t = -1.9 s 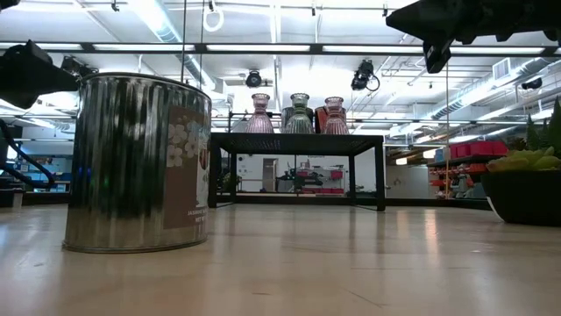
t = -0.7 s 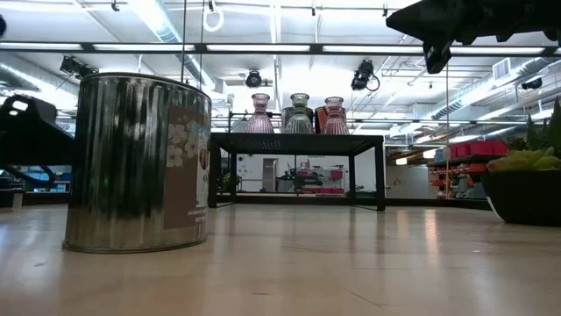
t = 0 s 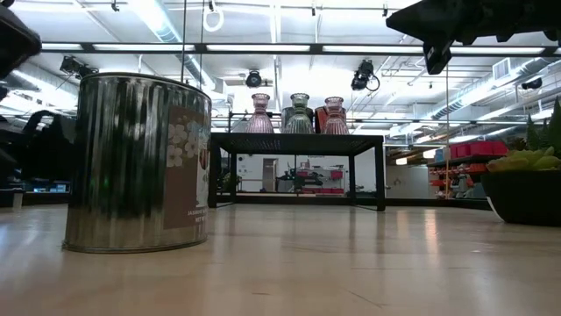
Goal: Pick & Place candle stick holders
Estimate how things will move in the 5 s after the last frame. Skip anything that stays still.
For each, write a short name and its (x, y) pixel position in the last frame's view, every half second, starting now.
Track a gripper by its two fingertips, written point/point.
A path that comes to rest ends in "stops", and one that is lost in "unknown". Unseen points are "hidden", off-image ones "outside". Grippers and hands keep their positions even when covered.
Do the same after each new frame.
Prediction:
silver ribbed candle jar with floral label: (139, 162) (139, 162) (140, 162) (142, 162) (150, 164) (160, 165) (164, 166) (164, 166) (164, 166) (179, 88) (211, 55)
robot's left gripper: (112, 182)/(18, 174) (133, 145)/(51, 132) (132, 155)/(70, 120) (142, 172)/(85, 154) (176, 169)/(158, 164) (195, 191)/(190, 192) (197, 193)/(191, 195) (197, 193)/(191, 196) (197, 192)/(192, 195) (208, 126)/(211, 111) (221, 80)/(235, 72)
robot's right gripper: (389, 23)/(388, 24) (389, 25)/(389, 26) (392, 26)/(391, 27) (392, 26)/(392, 27) (392, 27)/(392, 28) (393, 32)/(392, 32) (393, 32)/(392, 33) (393, 33)/(393, 34) (393, 33)/(393, 34) (393, 36)/(393, 37) (394, 40)/(394, 41)

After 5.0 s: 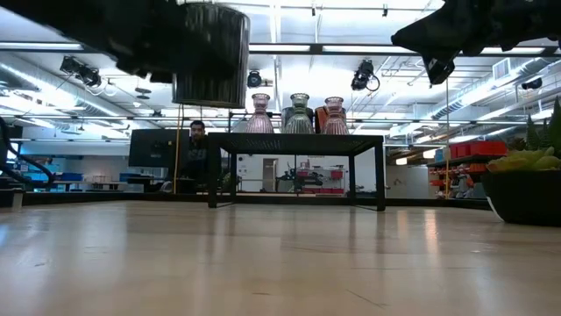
silver ribbed candle jar with floral label: (211, 55) (221, 73) (224, 85) (221, 88) (224, 94) (230, 104) (236, 111) (240, 106) (245, 107) (255, 117) (257, 119)
robot's left gripper: (221, 80)/(235, 72) (221, 80)/(241, 77) (223, 95)/(244, 92) (214, 102)/(236, 98) (215, 105)/(235, 100) (226, 124)/(245, 118) (233, 120)/(250, 113) (241, 111)/(256, 104) (242, 119)/(255, 112) (258, 128)/(269, 119) (257, 132)/(268, 123)
robot's right gripper: (394, 40)/(394, 41) (396, 39)/(396, 40) (396, 39)/(396, 40) (395, 37)/(395, 38) (394, 31)/(394, 31) stops

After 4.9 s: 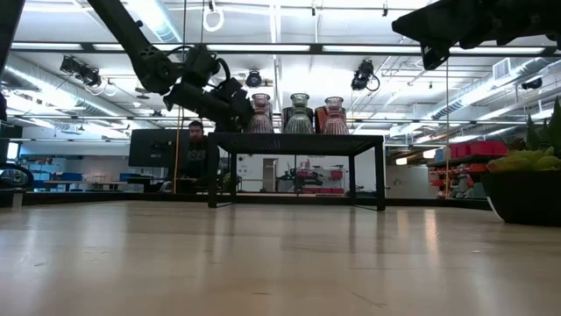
robot's left gripper: (257, 132)/(268, 124) (259, 132)/(269, 123) (257, 133)/(269, 123) (257, 133)/(270, 122) (257, 134)/(270, 121) (254, 132)/(270, 120) (262, 128)/(275, 117) (260, 128)/(274, 117) (261, 127)/(275, 115) (263, 124)/(276, 112) (263, 115)/(275, 102)

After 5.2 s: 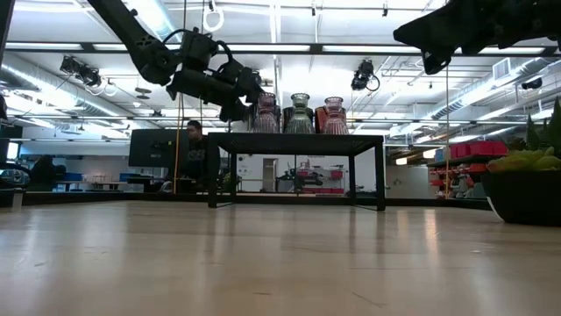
robot's left gripper: (262, 114)/(275, 100) (260, 74)/(265, 54) (238, 69)/(229, 41) (197, 109)/(189, 87) (187, 112)/(168, 90) (187, 111)/(167, 89) (178, 71)/(156, 38) (164, 65)/(138, 31) (142, 11)/outside (145, 17)/outside (145, 17)/outside
robot's right gripper: (397, 37)/(396, 37) (388, 33)/(387, 34) (376, 58)/(376, 59) (378, 66)/(378, 66) (380, 81)/(380, 81) (385, 77)/(385, 78) (422, 83)/(422, 84) (436, 61)/(435, 62) (440, 59)/(440, 60) (450, 70)/(449, 70) (451, 76)/(450, 77)

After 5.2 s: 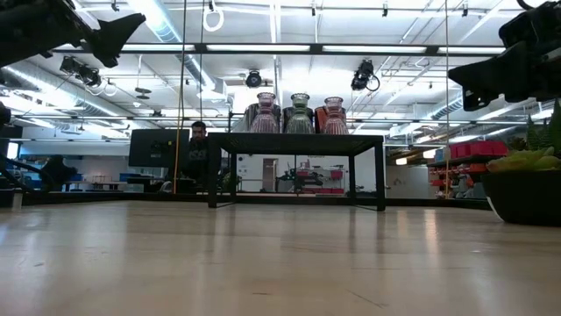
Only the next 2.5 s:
robot's left gripper: (145, 17)/outside (146, 74)/(101, 47) (147, 68)/(103, 41) stops

